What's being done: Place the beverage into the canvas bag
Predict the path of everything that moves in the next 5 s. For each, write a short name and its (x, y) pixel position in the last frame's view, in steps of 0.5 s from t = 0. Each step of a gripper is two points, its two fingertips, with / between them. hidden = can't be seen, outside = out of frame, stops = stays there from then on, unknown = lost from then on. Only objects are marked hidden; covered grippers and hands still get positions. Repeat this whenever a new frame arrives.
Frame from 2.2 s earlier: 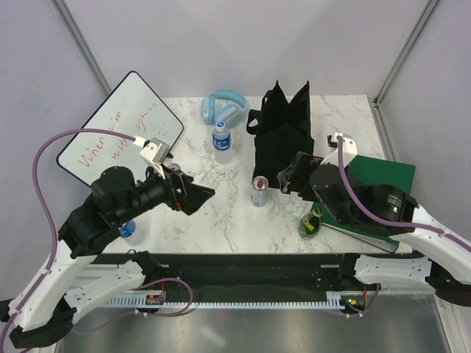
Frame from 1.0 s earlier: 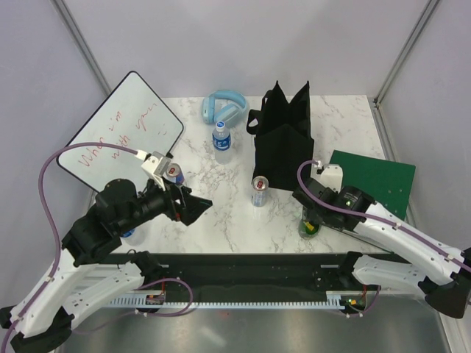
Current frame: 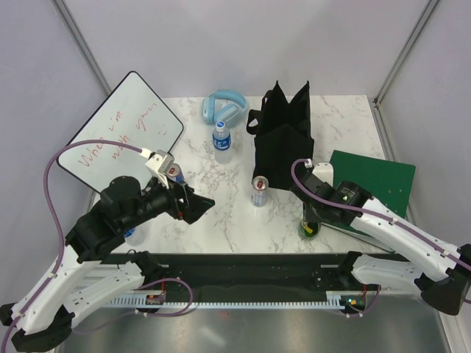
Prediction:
green glass bottle: (310, 221) (306, 220) (305, 220) (305, 220) (305, 220) (293, 187) (285, 150) (280, 115) (295, 99) hidden hidden
robot's left gripper: (195, 190)/(214, 201) (194, 191)/(213, 201) (195, 190)/(214, 200) (196, 190)/(214, 201) (195, 192)/(214, 201) (194, 194)/(213, 203) (191, 196)/(210, 206) (186, 197)/(206, 207) (187, 197)/(206, 206) stops
robot's right gripper: (308, 214)/(318, 214) (302, 211)/(311, 210) (302, 209)/(315, 208) (302, 211)/(317, 210) (307, 212)/(313, 212) (299, 193)/(308, 191) (275, 117)/(285, 116) (281, 90)/(291, 90) (296, 67)/(307, 66) (289, 74)/(299, 73) (278, 119)/(286, 117)

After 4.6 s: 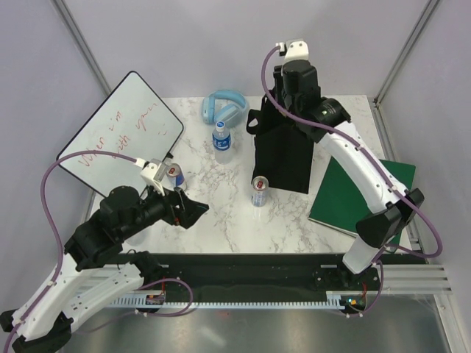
robot's right gripper: (282, 86)/(291, 85) (280, 116)/(288, 114) (279, 104)/(287, 103) (278, 101)/(285, 100) (276, 117)/(283, 115) (277, 121)/(284, 120) (275, 103)/(290, 102) (286, 90)/(305, 89) (258, 148)/(283, 141) (249, 185)/(272, 177) (249, 189)/(271, 181)

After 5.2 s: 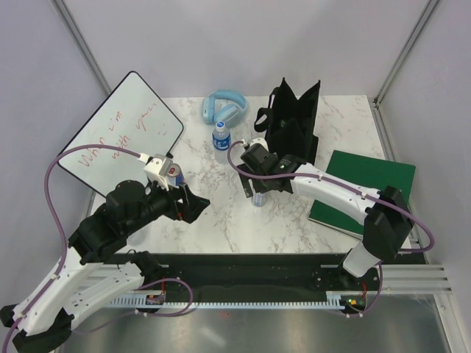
silver drink can: (259, 191) (259, 190) (269, 155) (286, 101) (291, 109) hidden hidden hidden hidden hidden hidden
robot's right gripper: (250, 190)/(271, 182) (253, 189)/(266, 184) (247, 144)/(263, 138) (290, 90)/(308, 87) (291, 100)/(308, 97) (292, 103)/(308, 99) (290, 111)/(305, 108) (296, 114)/(311, 112) (291, 123)/(305, 122) (291, 126)/(305, 125) (291, 126)/(304, 126)

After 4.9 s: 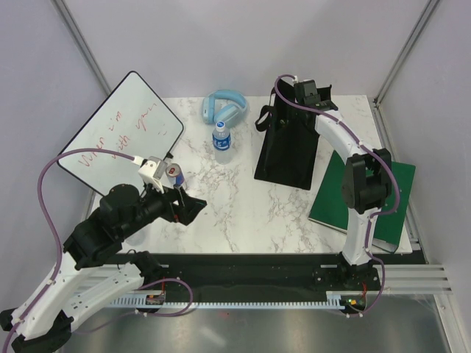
clear water bottle with blue label: (222, 143) (222, 143) (222, 143) (222, 143) (222, 143) (222, 143) (222, 143) (222, 143) (227, 131) (252, 103) (286, 97)
robot's left gripper: (184, 193)/(205, 201) (183, 194)/(205, 202) (185, 194)/(207, 202) (183, 193)/(205, 201) (174, 193)/(196, 202) stops
robot's right gripper: (291, 126)/(304, 126) (291, 126)/(306, 125) (293, 95)/(314, 94) (258, 85)/(279, 80) (217, 116)/(236, 108) (212, 137)/(230, 128) (213, 142)/(230, 132) (214, 143)/(229, 135) (217, 135)/(233, 127) (245, 88)/(267, 80) (283, 77)/(306, 72)

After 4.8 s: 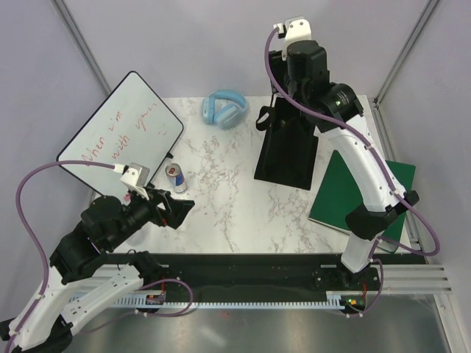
clear water bottle with blue label: (286, 94) (288, 103) (290, 110) (286, 113) (287, 110) (289, 110) (292, 113) (292, 114) (291, 115) (288, 117) (285, 130)
robot's right gripper: (278, 73)/(301, 67) (285, 89)/(307, 82) (293, 97)/(313, 92) (286, 105)/(304, 101) (284, 98)/(302, 95) (284, 96)/(302, 94) (287, 101)/(306, 99) (289, 104)/(308, 102) (289, 104)/(307, 102) (280, 104)/(298, 101) (278, 123)/(295, 119)

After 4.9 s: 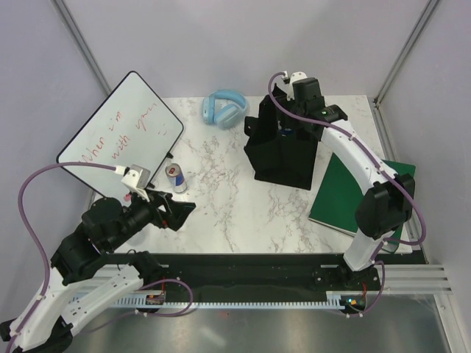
clear water bottle with blue label: (286, 130) (283, 132) (281, 132) hidden hidden hidden hidden (291, 144) hidden hidden hidden
robot's left gripper: (173, 195)/(194, 203) (172, 195)/(194, 203) (197, 177)/(219, 184) (231, 145)/(254, 149) (252, 145)/(253, 145) (257, 142)/(257, 142) (257, 143)/(257, 143) (257, 142)/(257, 142) (257, 143)/(257, 143) (253, 138)/(263, 141) (230, 132)/(251, 137)
robot's right gripper: (278, 122)/(295, 118) (279, 124)/(296, 119) (273, 126)/(290, 120) (276, 136)/(293, 130) (275, 135)/(292, 129) (274, 133)/(291, 128) (274, 133)/(291, 128) (275, 130)/(296, 125) (277, 105)/(301, 101) (285, 103)/(310, 99) (271, 108)/(295, 104)

